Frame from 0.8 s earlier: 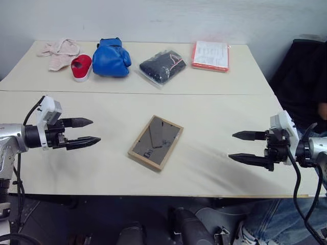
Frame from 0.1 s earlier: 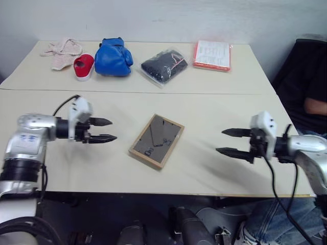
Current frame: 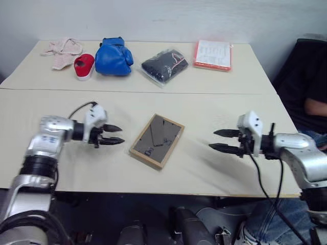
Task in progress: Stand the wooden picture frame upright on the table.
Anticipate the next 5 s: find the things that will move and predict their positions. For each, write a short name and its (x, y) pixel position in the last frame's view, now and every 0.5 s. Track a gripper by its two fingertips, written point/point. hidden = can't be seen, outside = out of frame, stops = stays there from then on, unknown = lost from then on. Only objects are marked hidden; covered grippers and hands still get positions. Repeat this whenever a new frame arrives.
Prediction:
wooden picture frame: (156, 142) (161, 145) (164, 144) (169, 140) (169, 140) (168, 140) (170, 136) (170, 127) (168, 120) stops
left gripper: (123, 130)/(125, 141) (136, 148)/(138, 151) (145, 155)/(147, 155) (155, 157)/(159, 156) (155, 158)/(159, 156) (157, 156)/(161, 154) (161, 152)/(164, 150) (160, 146)/(163, 144) (158, 140)/(161, 139) stops
right gripper: (213, 133)/(208, 145) (192, 137)/(191, 142) (184, 141)/(184, 143) (185, 145)/(185, 147) (187, 149)/(188, 151) (186, 149)/(186, 151) (184, 148)/(184, 151) (189, 132)/(186, 144) (190, 115)/(183, 133) (179, 105)/(172, 125) (175, 101)/(170, 123)

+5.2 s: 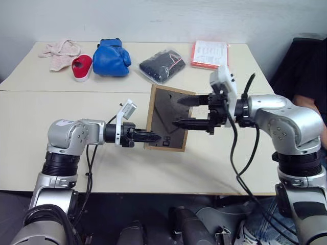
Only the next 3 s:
wooden picture frame: (169, 118) (167, 117) (169, 113) (165, 114) (166, 115) (161, 118) (158, 100)
left gripper: (158, 139)/(161, 137) (157, 138)/(160, 136) (158, 134)/(161, 133) (154, 135)/(157, 134) (154, 136)/(157, 134) (147, 132)/(151, 130) (117, 116)/(125, 134)
right gripper: (177, 102)/(171, 122) (173, 108)/(167, 130) (197, 111)/(191, 136) (188, 92)/(188, 109) (179, 96)/(180, 102) (174, 100)/(175, 103) (172, 103)/(173, 111)

